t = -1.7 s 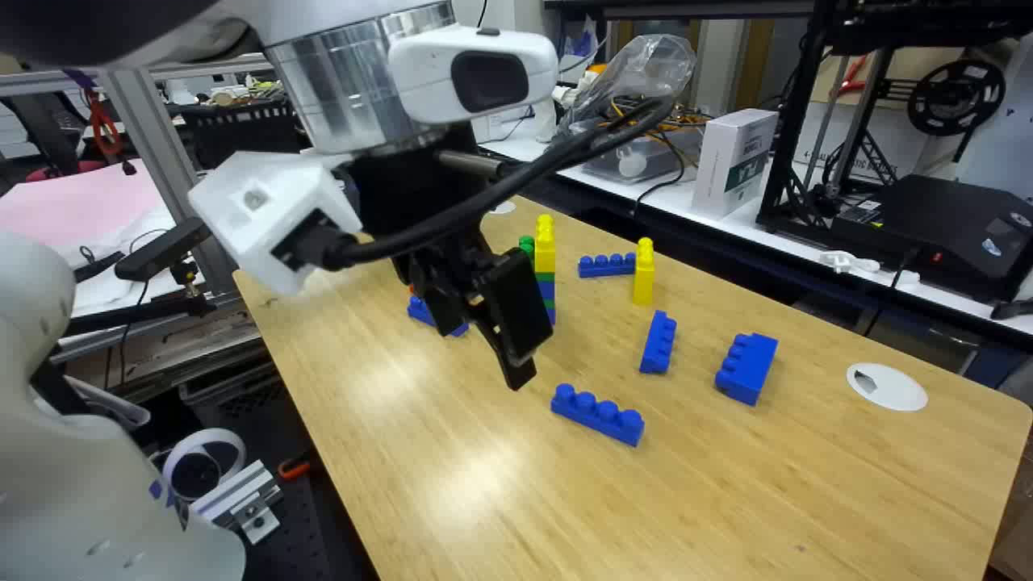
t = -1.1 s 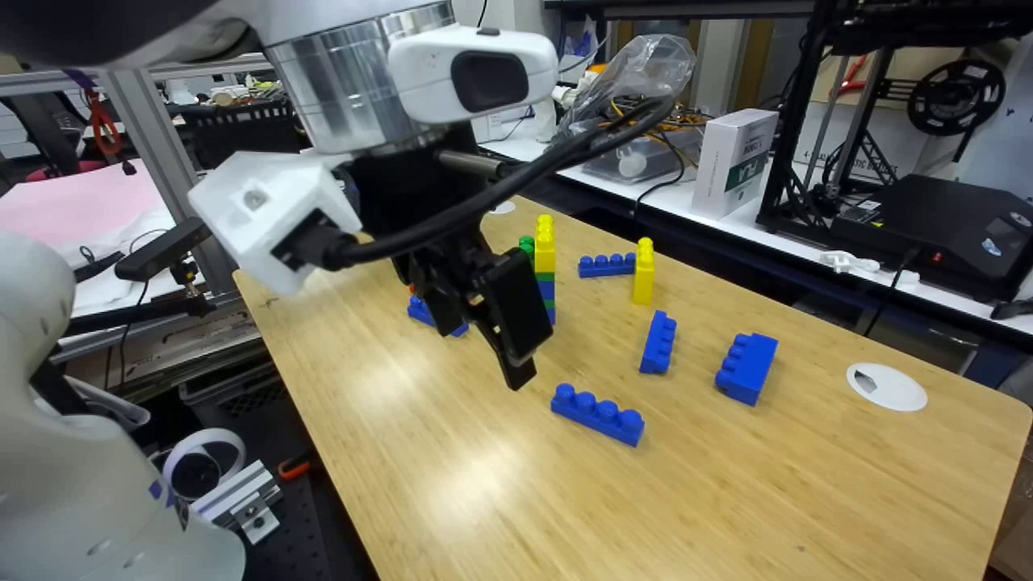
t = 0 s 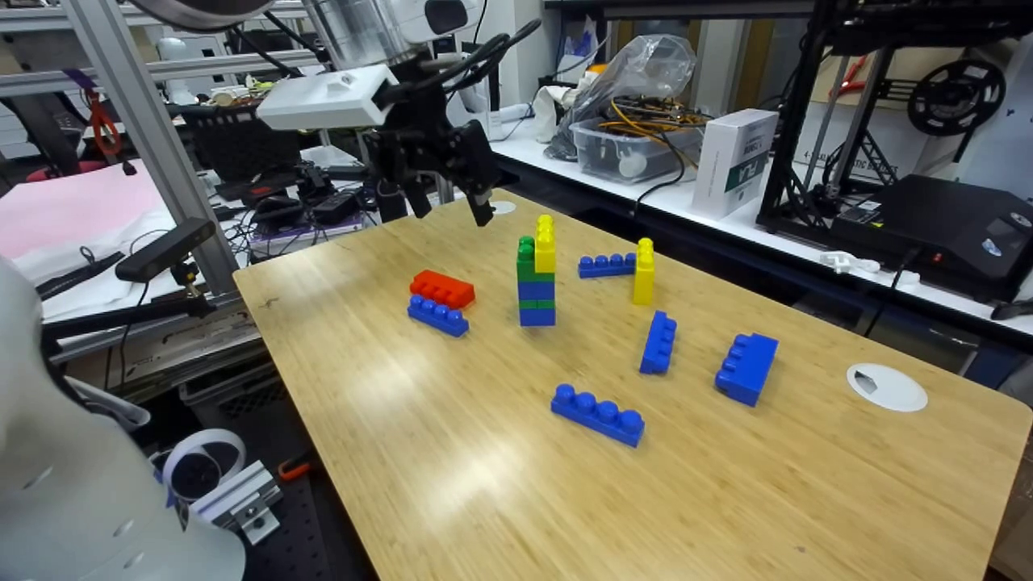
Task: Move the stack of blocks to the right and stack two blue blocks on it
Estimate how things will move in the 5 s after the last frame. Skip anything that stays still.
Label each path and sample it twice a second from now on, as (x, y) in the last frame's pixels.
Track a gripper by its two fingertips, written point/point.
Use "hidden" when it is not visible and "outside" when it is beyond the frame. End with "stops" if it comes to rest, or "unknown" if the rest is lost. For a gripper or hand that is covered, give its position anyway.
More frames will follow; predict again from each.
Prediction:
gripper: (486, 219)/(428, 214) (473, 211)/(414, 216) (471, 226)/(413, 238) (477, 232)/(422, 246) (470, 234)/(417, 249) (448, 260)/(406, 278) (446, 273)/(408, 292) (448, 287)/(411, 306) (449, 297)/(413, 316) stops

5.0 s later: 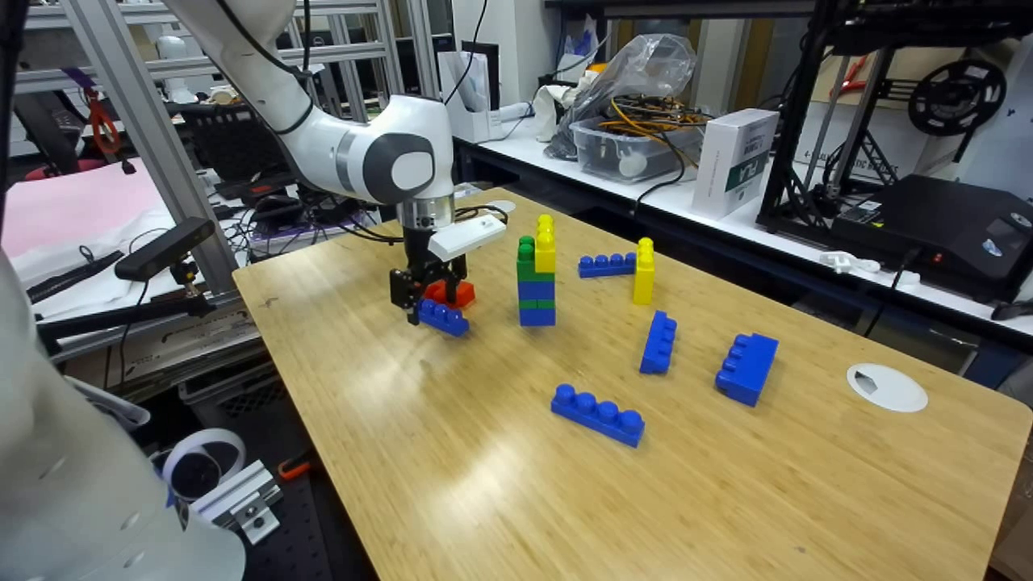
long blue block: (441, 316) (444, 312) (446, 308) (450, 300) (463, 287) (492, 295) (519, 303) (529, 307) (529, 307) (532, 308) (554, 321)
gripper: (450, 302)/(416, 321) (444, 310)/(428, 319) (446, 308)/(435, 315) (458, 290)/(447, 298) (471, 273)/(460, 283) (504, 284)/(493, 295) (542, 297)/(532, 308) (543, 298)/(533, 309) (543, 298)/(533, 309) (543, 297)/(533, 309) (564, 309)/(557, 322)

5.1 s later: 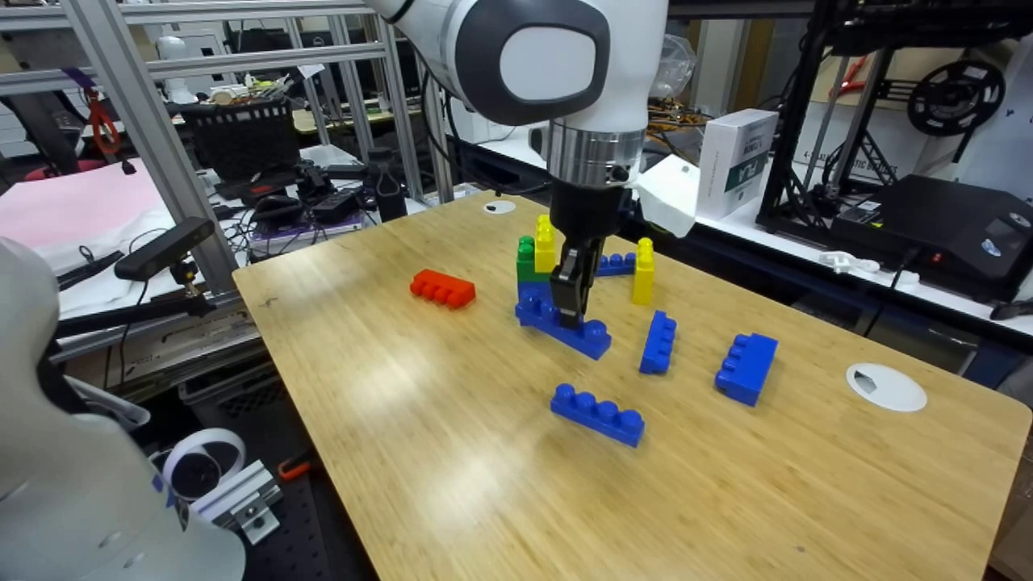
long blue block: (563, 326) (587, 342) (599, 361) (596, 375) (594, 382) (594, 388) (595, 393) (595, 397) stops
gripper: (577, 314)/(571, 327) (602, 330)/(599, 343) (613, 352)/(611, 365) (610, 365)/(609, 378) (608, 371)/(607, 384) (608, 377)/(607, 390) (613, 384)/(612, 398) (608, 386)/(607, 400) stops

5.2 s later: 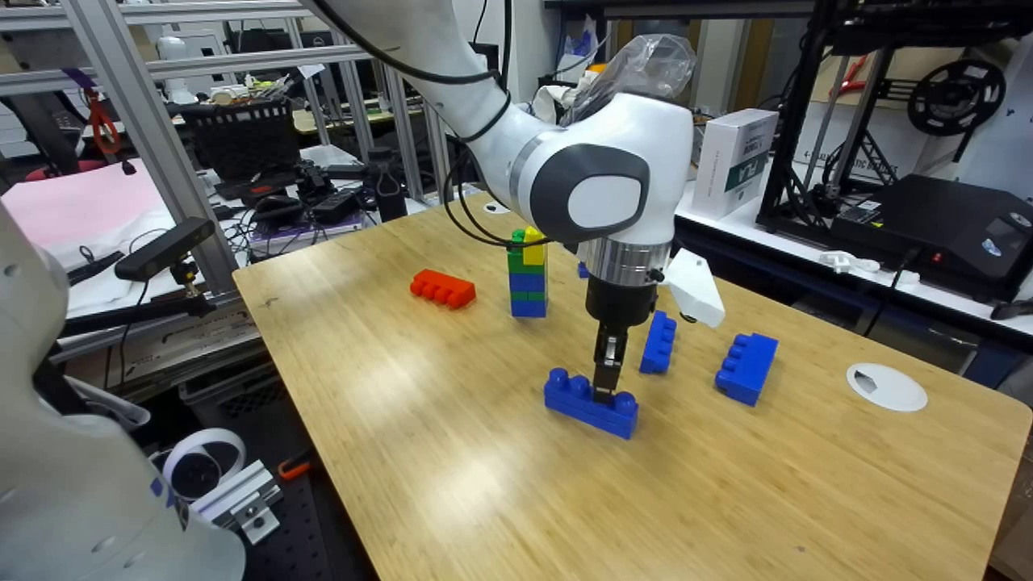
gripper: (603, 387)/(602, 401) (610, 368)/(602, 403) (613, 290)/(587, 327) (591, 296)/(576, 312) (588, 337)/(587, 337) (591, 360)/(591, 360) (587, 375)/(586, 375) (584, 379)/(584, 380) (584, 380)/(583, 380) (585, 380)/(585, 380) (609, 313)/(609, 313)

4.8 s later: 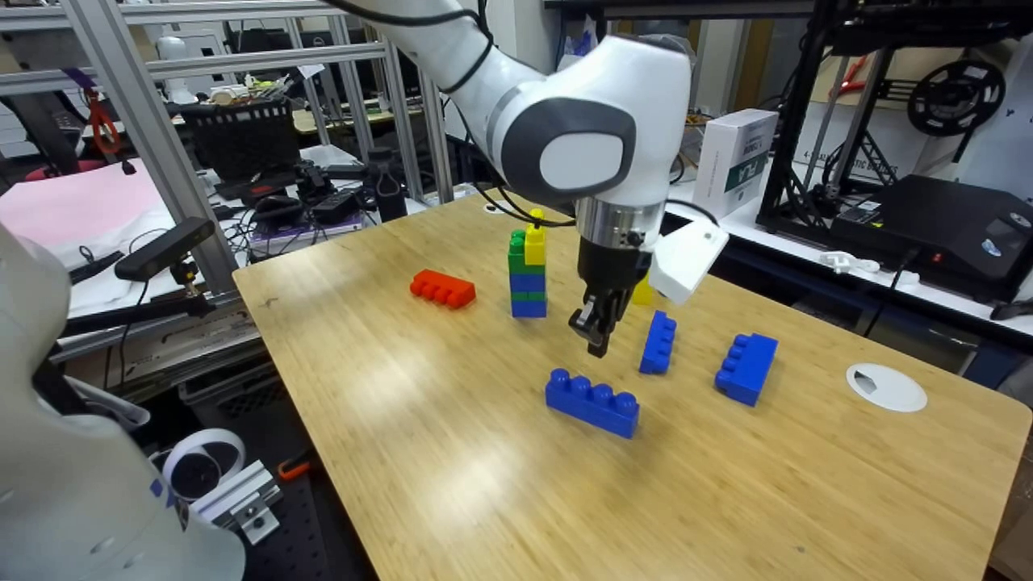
gripper: (597, 356)/(597, 356) (604, 259)/(604, 259) (578, 223)/(556, 232) (586, 210)/(529, 224) (601, 203)/(541, 215) (580, 196)/(522, 200) (557, 210)/(502, 209) (556, 227)/(504, 223) (554, 235)/(506, 231) (546, 239)/(525, 238) (555, 243)/(535, 243)

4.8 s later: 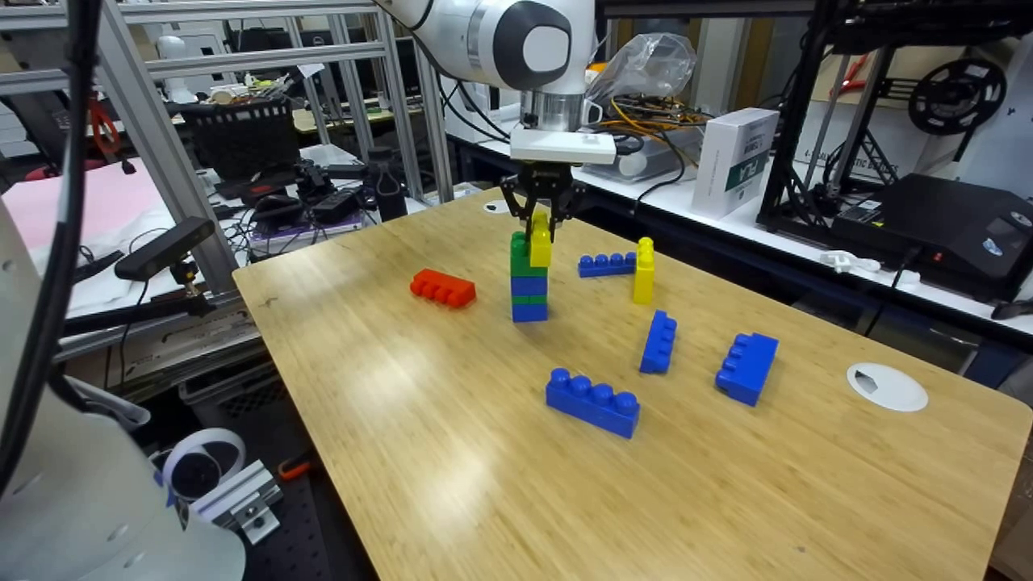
blue, green and yellow block stack: (531, 268) (534, 281) (537, 295) (534, 307) (519, 316) (503, 325) (494, 331) stops
gripper: (550, 241)/(530, 241) (564, 248)/(544, 248) (571, 258)/(549, 258) (555, 279)/(531, 278) (532, 295)/(508, 294) (519, 299)/(495, 299) (516, 299)/(492, 299) (517, 299)/(494, 300) (523, 301)/(481, 303) (530, 264)/(467, 272) (553, 202)/(485, 227)

